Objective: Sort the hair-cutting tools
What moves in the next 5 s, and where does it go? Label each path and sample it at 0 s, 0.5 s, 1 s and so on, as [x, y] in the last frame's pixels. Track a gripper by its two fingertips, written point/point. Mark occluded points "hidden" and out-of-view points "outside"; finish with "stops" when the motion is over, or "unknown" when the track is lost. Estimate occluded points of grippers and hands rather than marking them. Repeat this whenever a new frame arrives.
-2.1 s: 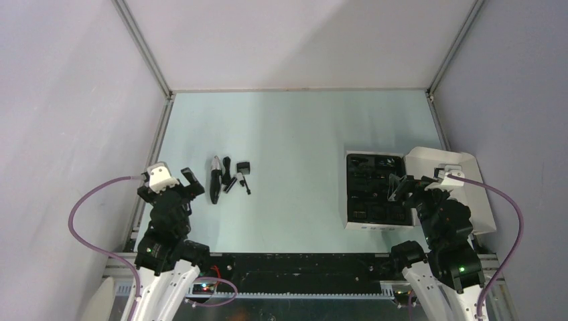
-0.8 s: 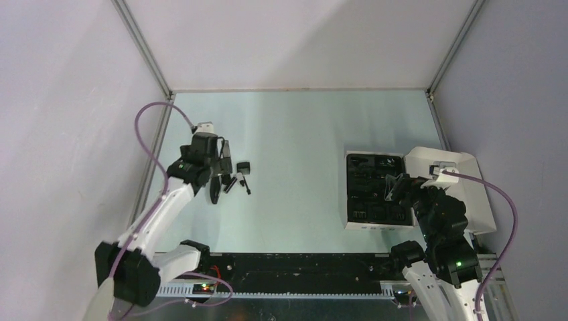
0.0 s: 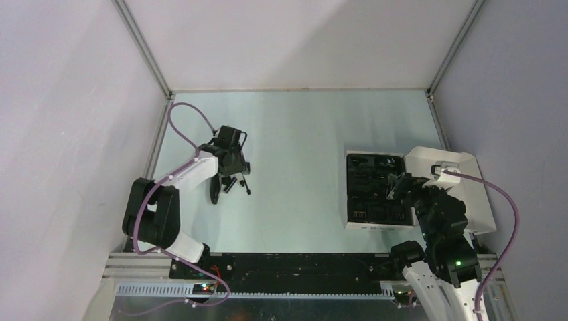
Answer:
small clear oil bottle with black cap: [240, 179] [240, 179] [240, 179] [240, 179] [240, 179] [240, 173] [240, 165] [240, 161] [244, 161] stops
robot's left gripper: [230, 173]/[242, 169] [234, 174]/[244, 172] [234, 169]/[244, 168] [235, 173]/[244, 172] [239, 174]/[242, 173] [237, 163]/[241, 162] [238, 161]/[240, 158] [236, 159]/[236, 155] [240, 158]/[240, 154] [243, 157]/[242, 153] [245, 158]/[245, 154]
robot's right gripper: [391, 174]/[420, 176] [391, 174]/[420, 177] [391, 174]/[420, 177] [392, 174]/[421, 177] [392, 174]/[421, 177] [379, 174]/[406, 173] [326, 172]/[344, 163] [276, 173]/[286, 164] [253, 165]/[261, 157] [248, 167]/[253, 161] [249, 164]/[254, 160]

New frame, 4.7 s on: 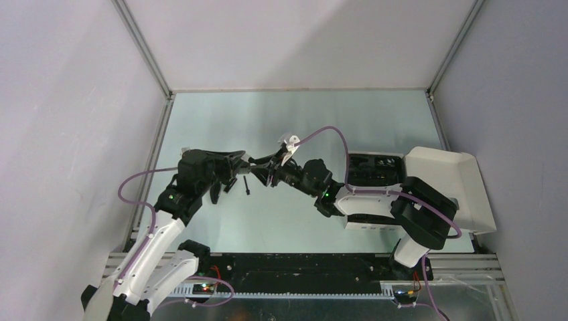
small clear oil bottle with black cap: [248, 159] [249, 160] [250, 159] [258, 155] [310, 151] [355, 159] stops
robot's left gripper: [243, 156]/[243, 152] [245, 157]/[245, 153] [245, 158]/[245, 154] [242, 164]/[244, 150] [216, 160]/[235, 147] [201, 164]/[227, 159] [188, 160]/[216, 155] stops
robot's right gripper: [248, 166]/[253, 161] [251, 162]/[253, 160] [252, 162]/[254, 161] [262, 156]/[263, 155] [306, 150]/[308, 149] [361, 159]/[363, 160] [364, 165]/[366, 166] [364, 161]/[366, 163] stops

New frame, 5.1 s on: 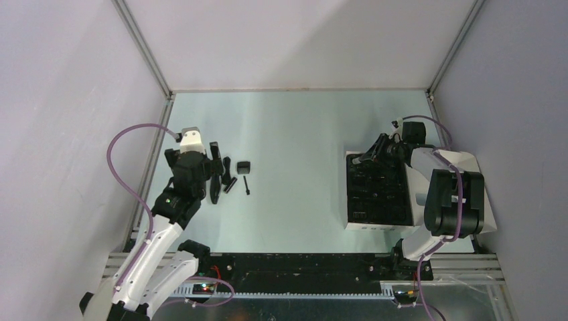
robot's left gripper: [185, 159]/[213, 154] [185, 159]/[214, 154] [185, 159]/[214, 154] [186, 159]/[215, 154] [186, 159]/[214, 154] [189, 159]/[217, 155] [209, 178]/[233, 177] [224, 182]/[235, 184] [223, 188]/[233, 190] [227, 190]/[233, 191] [234, 189]/[238, 189]
robot's right gripper: [361, 158]/[365, 161] [366, 157]/[373, 160] [364, 155]/[368, 155] [365, 160]/[366, 160] [365, 159]/[367, 159] [361, 149]/[371, 151] [351, 158]/[362, 158] [345, 169]/[356, 169] [345, 170]/[356, 170] [343, 170]/[354, 169] [340, 168]/[350, 168]

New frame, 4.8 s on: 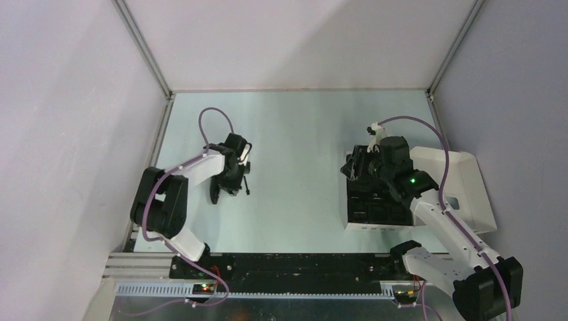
black cylindrical battery: [233, 186] [250, 175] [271, 172] [281, 172] [285, 172] [292, 174] [348, 160] [376, 174] [389, 186] stops
robot's left gripper: [232, 192]/[235, 193] [246, 180]/[249, 181] [269, 177]/[272, 179] [278, 180]/[281, 183] [280, 179]/[282, 182] [267, 162]/[284, 181] [215, 151]/[241, 155] [171, 160]/[199, 151] stops
robot's right gripper: [342, 169]/[352, 169] [329, 168]/[338, 167] [300, 169]/[308, 168] [287, 162]/[293, 161] [286, 167]/[287, 167] [298, 164]/[299, 164] [359, 152]/[360, 152] [396, 170]/[397, 171] [398, 182]/[399, 183] [397, 185]/[398, 186] [398, 177]/[399, 179]

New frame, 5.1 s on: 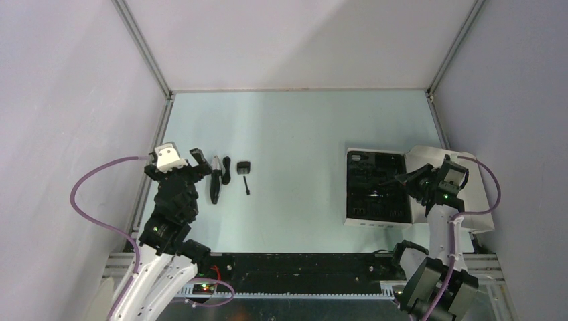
robot's left gripper: [170, 160]/[199, 150] [171, 160]/[200, 150] [171, 160]/[199, 150] [171, 160]/[199, 150] [171, 160]/[199, 150] [171, 160]/[200, 151] [176, 159]/[205, 151] [204, 161]/[231, 158] [229, 165]/[252, 163] [237, 165]/[257, 163] [240, 166]/[256, 165]
robot's right gripper: [398, 178]/[399, 179] [397, 179]/[398, 180] [398, 178]/[405, 187] [397, 172]/[404, 177] [389, 180]/[392, 182] [388, 181]/[391, 183] [381, 167]/[391, 171] [351, 168]/[365, 170] [326, 177]/[339, 176] [328, 178]/[342, 177] [333, 177]/[347, 177]

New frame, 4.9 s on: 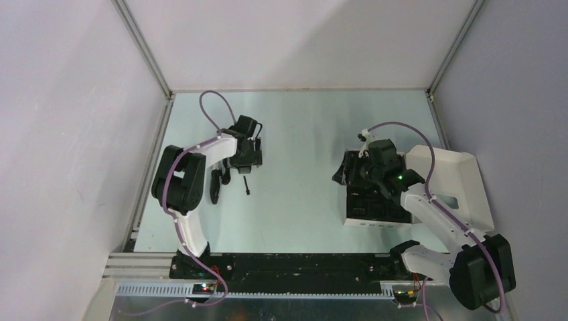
black square comb guard: [243, 168] [252, 168] [277, 165] [294, 169] [303, 169] [306, 168] [308, 168] [339, 161] [371, 162] [369, 170] [368, 172]
robot's left gripper: [238, 167]/[257, 165] [248, 167]/[259, 167] [268, 160]/[279, 166] [288, 163]/[297, 173] [298, 166]/[305, 178] [300, 166]/[308, 179] [298, 161]/[309, 179] [239, 145]/[265, 157] [178, 158]/[206, 153] stops
robot's right gripper: [333, 178]/[347, 178] [332, 175]/[345, 176] [327, 175]/[338, 176] [319, 167]/[327, 168] [311, 166]/[316, 166] [305, 168]/[307, 168] [306, 169]/[306, 169] [343, 157]/[343, 157] [367, 160]/[367, 160] [366, 170]/[366, 170] [364, 172]/[364, 172]

